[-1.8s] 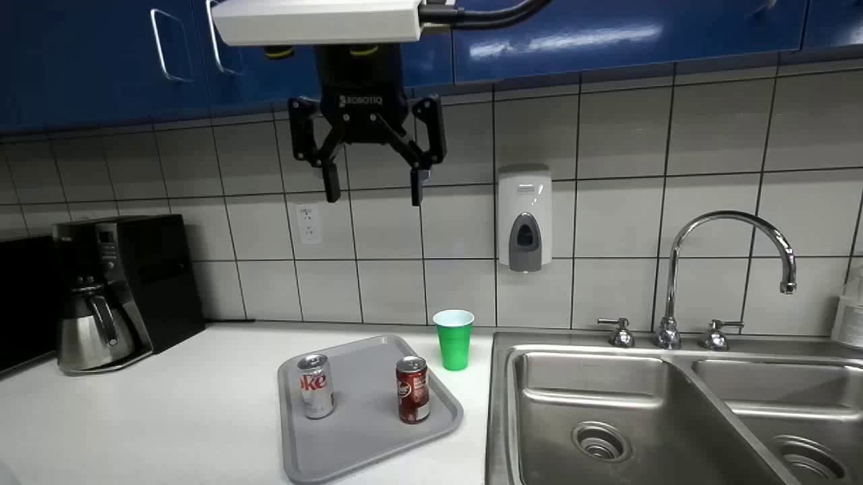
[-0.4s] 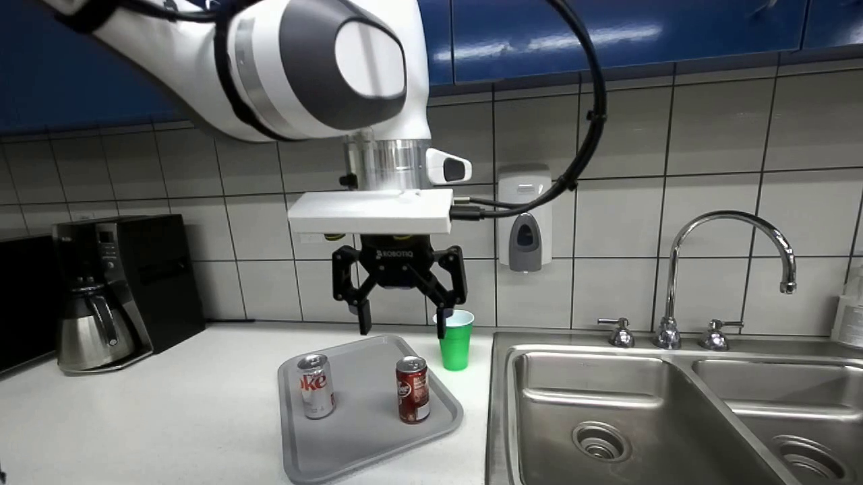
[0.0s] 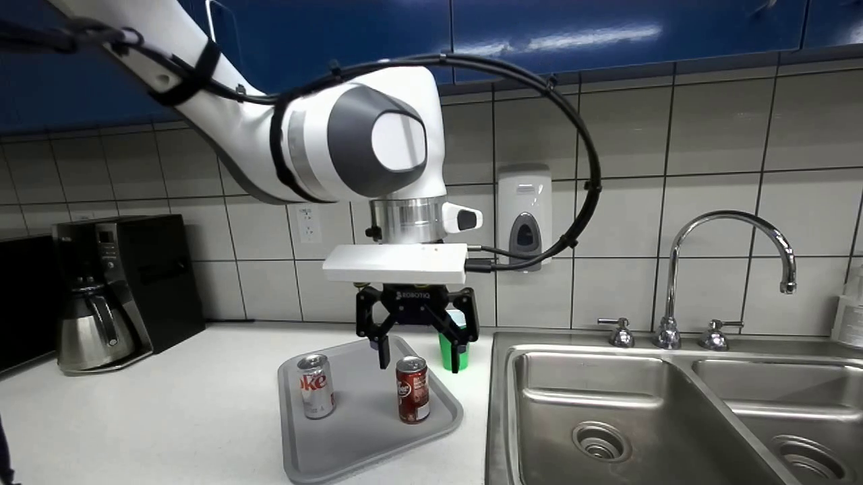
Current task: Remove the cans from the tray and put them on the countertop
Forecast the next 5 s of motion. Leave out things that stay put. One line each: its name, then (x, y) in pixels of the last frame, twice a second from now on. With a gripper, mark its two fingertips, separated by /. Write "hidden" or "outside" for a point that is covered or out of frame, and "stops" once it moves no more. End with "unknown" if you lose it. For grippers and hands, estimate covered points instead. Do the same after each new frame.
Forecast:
red Dr Pepper can: (413, 389) (413, 389) (413, 389) (413, 389) (413, 389) (413, 389) (413, 389) (414, 389) (410, 377) (405, 359) (414, 375)
gripper: (455, 369)/(389, 368) (453, 368)/(394, 367) (448, 357)/(394, 356) (444, 355)/(394, 354) (442, 363)/(394, 362) (437, 369)/(390, 368) (436, 378)/(389, 378) (431, 381)/(396, 380) (427, 378)/(396, 377) (421, 351)/(389, 351) (432, 364)/(396, 363)

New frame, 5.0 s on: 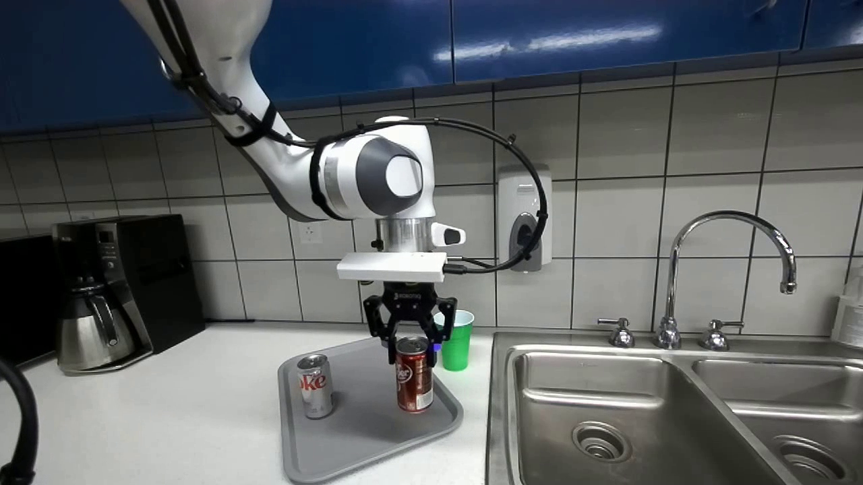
red Dr Pepper can: (414, 375) (420, 393) (426, 412) (432, 430) (434, 438) (436, 446) stops
gripper: (432, 364)/(396, 363) (452, 387)/(413, 387) (451, 408)/(411, 408) (451, 419)/(412, 419) (454, 430)/(414, 430) (455, 435)/(413, 435) (464, 422)/(405, 421) (464, 390)/(407, 390) (438, 359)/(384, 358) (407, 339)/(356, 340) (381, 335)/(331, 338)

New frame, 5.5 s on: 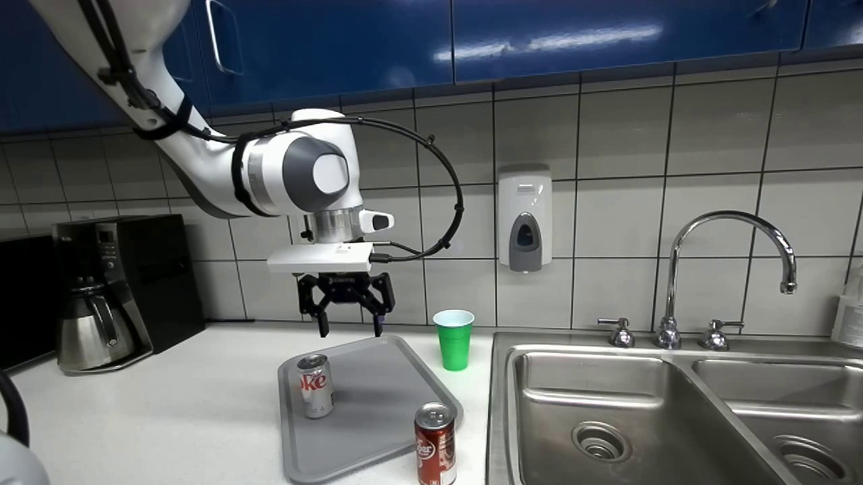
gripper: (378, 334)/(327, 336) (371, 337)/(320, 341) (352, 339)/(303, 345) (335, 346)/(287, 352) (333, 354)/(285, 359) (336, 367)/(289, 374) (338, 372)/(292, 378) (340, 373)/(294, 379) (338, 372)/(294, 376) (336, 372)/(292, 376) (330, 377)/(300, 379)

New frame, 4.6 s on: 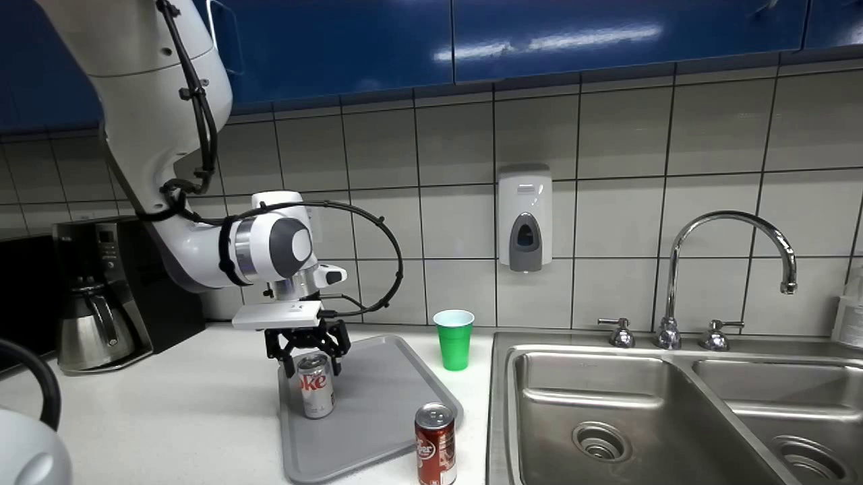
silver Diet Coke can: (316, 387) (313, 385) (309, 380) (296, 368) (277, 368) (252, 368) (232, 379) (224, 390) (222, 399) (221, 408) (220, 412)
gripper: (336, 372)/(292, 376) (330, 377)/(301, 380) (326, 371)/(297, 373) (315, 358)/(286, 360) (294, 358)/(263, 362) (270, 357)/(238, 362) (251, 367)/(217, 372) (242, 377)/(208, 384) (239, 388)/(205, 396) (238, 395)/(203, 403) (244, 389)/(192, 402)

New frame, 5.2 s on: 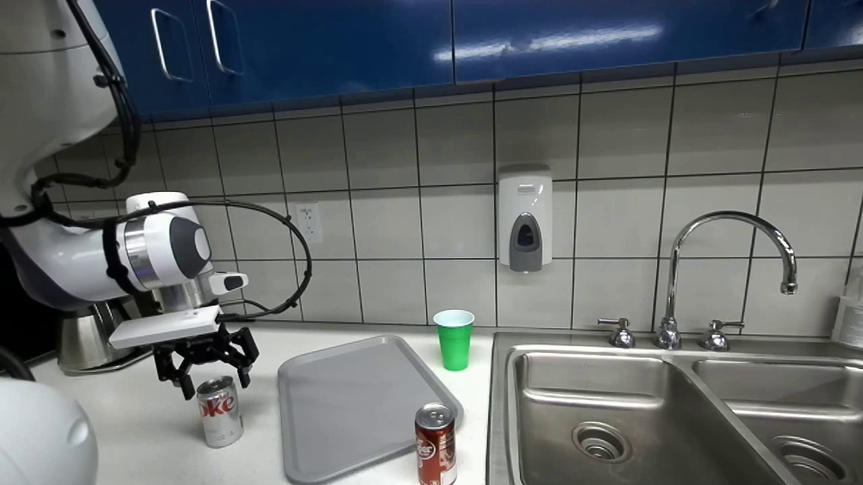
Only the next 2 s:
gripper: (245, 384)/(192, 396) (245, 345)/(195, 356) (247, 318)/(198, 326) (257, 313)/(206, 318) (269, 326)/(216, 330)

